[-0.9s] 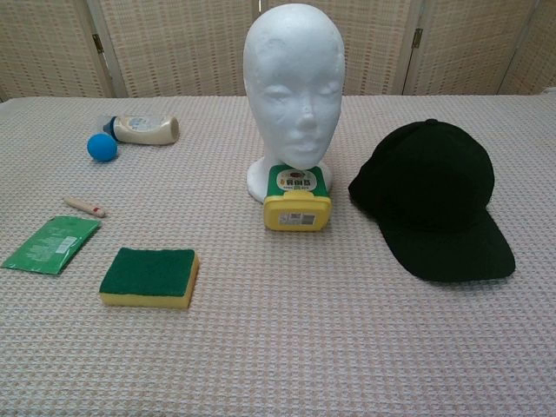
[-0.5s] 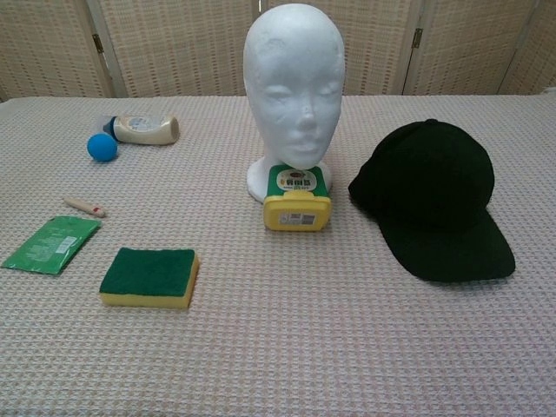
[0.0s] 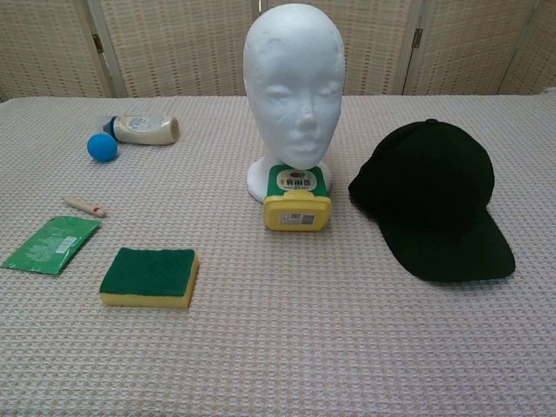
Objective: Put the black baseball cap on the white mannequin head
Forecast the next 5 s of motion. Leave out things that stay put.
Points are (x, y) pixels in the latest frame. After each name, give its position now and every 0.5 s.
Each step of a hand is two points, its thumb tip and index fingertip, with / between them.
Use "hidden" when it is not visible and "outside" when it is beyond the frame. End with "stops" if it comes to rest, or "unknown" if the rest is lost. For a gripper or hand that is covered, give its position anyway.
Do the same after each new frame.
black baseball cap: (432, 200) (432, 200) (432, 200) (432, 200) (432, 200) (432, 200) (431, 191) (442, 139) (482, 26) (425, 10) (356, 2)
right robot hand: outside outside outside (520, 301)/(486, 219) (502, 296)/(476, 221) (482, 286)/(465, 226) (476, 260)/(471, 232) (499, 215)/(504, 202) outside outside (402, 0)/(408, 0)

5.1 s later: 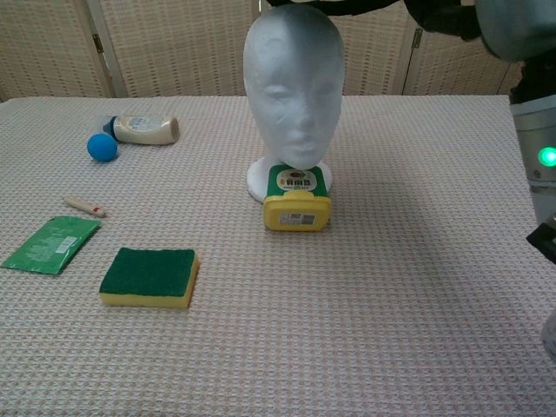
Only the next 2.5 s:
black baseball cap: (339, 3) (297, 9) (291, 24) (299, 57) (301, 63) (301, 63)
right robot hand: (402, 0)/(408, 0) (348, 30)/(354, 9) (332, 56)/(339, 37) (361, 98)/(351, 6) outside outside

